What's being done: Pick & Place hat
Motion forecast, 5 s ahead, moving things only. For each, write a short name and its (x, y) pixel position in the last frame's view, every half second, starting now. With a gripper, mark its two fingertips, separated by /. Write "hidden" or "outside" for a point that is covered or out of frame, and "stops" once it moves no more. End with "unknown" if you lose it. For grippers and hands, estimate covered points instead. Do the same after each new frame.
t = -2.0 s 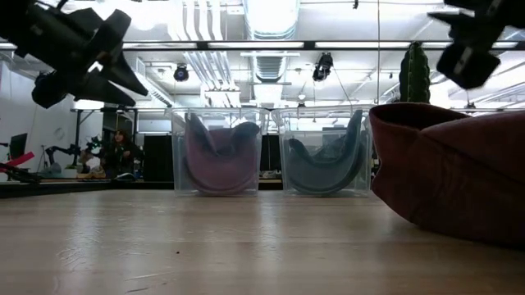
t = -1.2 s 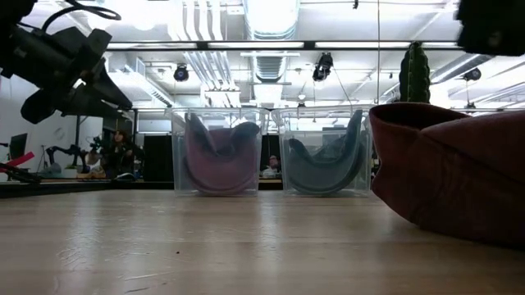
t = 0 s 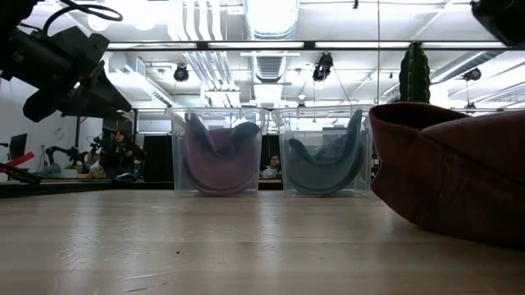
dark red cap: (468, 172) (468, 172) (468, 172) (468, 172) (468, 170) (461, 171) (446, 173) (431, 138) (382, 86) (307, 38) (266, 29)
robot's left gripper: (117, 101)/(127, 92) (118, 100)/(128, 91) (118, 100)/(128, 91) (118, 100)/(128, 91) (118, 100)/(128, 91) (120, 98)/(130, 88) (123, 95)/(133, 84) (128, 90)/(138, 77) (136, 79)/(145, 64) (143, 68)/(151, 53) (142, 70)/(150, 55)
robot's right gripper: outside outside outside outside outside outside (514, 154)/(515, 155) (415, 68)/(416, 68) (358, 22)/(358, 23) outside outside

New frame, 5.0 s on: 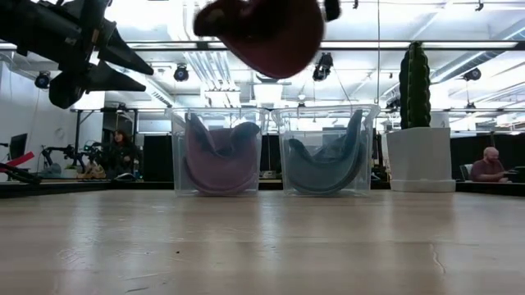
dark red cap: (266, 29) (213, 43) (209, 80) (209, 94) (209, 108) (209, 122) (214, 131) (216, 135) (216, 139) stops
robot's left gripper: (142, 70)/(150, 55) (142, 71)/(149, 56) (142, 72)/(149, 58) (142, 72)/(149, 58) (142, 72)/(149, 58) (142, 72)/(149, 58) (142, 72)/(149, 58) (142, 72)/(149, 58) (143, 70)/(149, 56) (143, 69)/(149, 55) (139, 48)/(143, 34)
robot's right gripper: outside outside (227, 39)/(227, 40) (232, 50)/(232, 50) (236, 75)/(236, 75) (234, 82)/(235, 83) (236, 86)/(246, 95) (237, 72)/(248, 82) (243, 91)/(249, 96) (246, 96)/(251, 100) (254, 22)/(258, 28)

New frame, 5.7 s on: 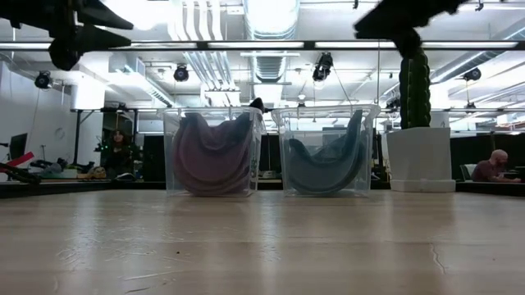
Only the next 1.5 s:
robot's left gripper: (129, 29)/(132, 15) (122, 32)/(123, 19) (120, 25)/(112, 7) (135, 56)/(130, 41)
robot's right gripper: (351, 29)/(352, 35) (405, 40)/(402, 47) (422, 38)/(416, 46) (437, 36)/(429, 43)

